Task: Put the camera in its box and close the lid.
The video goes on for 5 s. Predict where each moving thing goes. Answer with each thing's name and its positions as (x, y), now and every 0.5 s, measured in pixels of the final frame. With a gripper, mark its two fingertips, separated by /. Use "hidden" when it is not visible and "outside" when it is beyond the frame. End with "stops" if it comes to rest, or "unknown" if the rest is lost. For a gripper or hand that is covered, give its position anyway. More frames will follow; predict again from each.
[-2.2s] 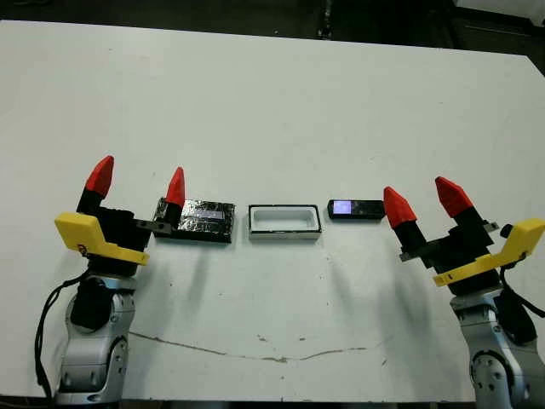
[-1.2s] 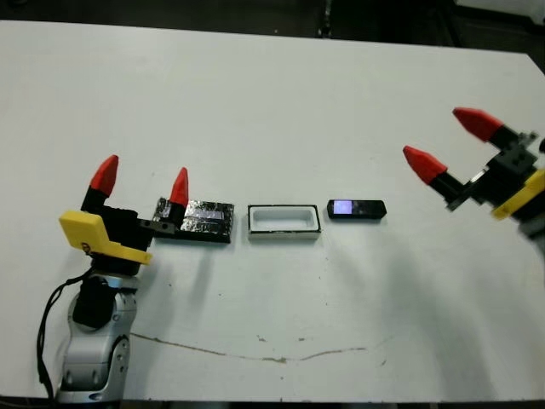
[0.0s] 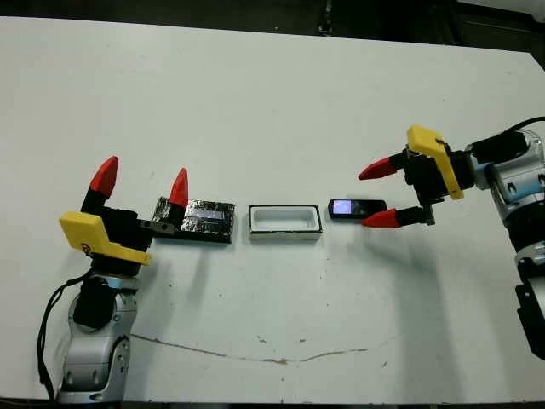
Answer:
small black camera: (357, 210) (357, 210) (357, 210) (355, 213) (353, 198) (331, 188) (300, 194) (281, 205) (279, 209) (283, 212) (284, 214)
right gripper: (361, 223)/(359, 177) (358, 223)/(356, 186) (355, 222)/(354, 196) (351, 222)/(350, 203) (349, 207)/(350, 189) (329, 198)/(329, 179) (299, 204)/(298, 183) (281, 215)/(279, 194) (278, 219)/(277, 200) (280, 222)/(280, 202) (282, 224)/(282, 204)

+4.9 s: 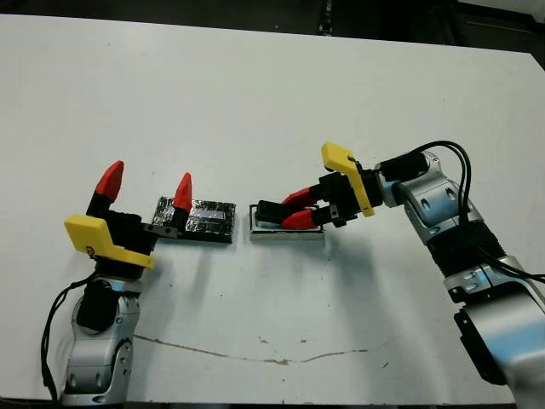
left gripper: (122, 162)/(188, 173) (122, 162)/(188, 174) (122, 165)/(188, 176) (123, 165)/(190, 177) (121, 159)/(189, 173) (122, 125)/(186, 159) (156, 107)/(194, 169) (211, 156)/(203, 217) (217, 178)/(205, 237) (208, 189)/(196, 245) (200, 192)/(192, 243)
right gripper: (281, 224)/(281, 204) (284, 226)/(284, 204) (285, 229)/(283, 208) (295, 233)/(294, 196) (322, 201)/(335, 158) (372, 182)/(401, 159) (405, 201)/(421, 196) (407, 200)/(412, 198) stops

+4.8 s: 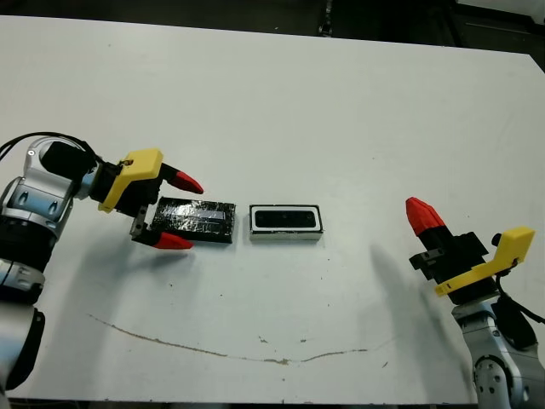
glossy black box lid: (194, 220) (194, 220) (195, 219) (202, 217) (222, 213) (243, 210) (261, 208) (267, 210) (277, 212) (288, 213) (291, 217)
left gripper: (203, 192)/(192, 245) (196, 193)/(191, 240) (191, 196)/(191, 236) (194, 200)/(196, 235) (213, 198)/(217, 232) (232, 196)/(238, 230) (248, 195)/(256, 229) (255, 197)/(262, 231) (265, 197)/(272, 231) (276, 198)/(283, 232) (281, 200)/(287, 233)

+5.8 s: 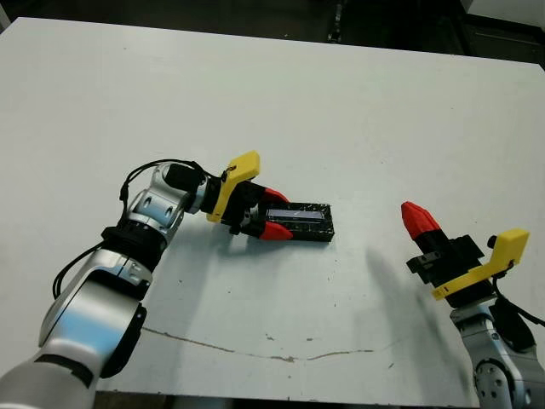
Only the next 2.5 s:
left gripper: (290, 204)/(292, 236) (290, 199)/(296, 244) (248, 193)/(258, 240) (195, 178)/(217, 217) (158, 160)/(192, 179) (156, 163)/(189, 166)
right gripper: (403, 204)/(407, 202) (402, 204)/(406, 202) (402, 204)/(406, 202) (401, 204)/(405, 202) (406, 203)/(410, 201) (413, 200)/(418, 199)

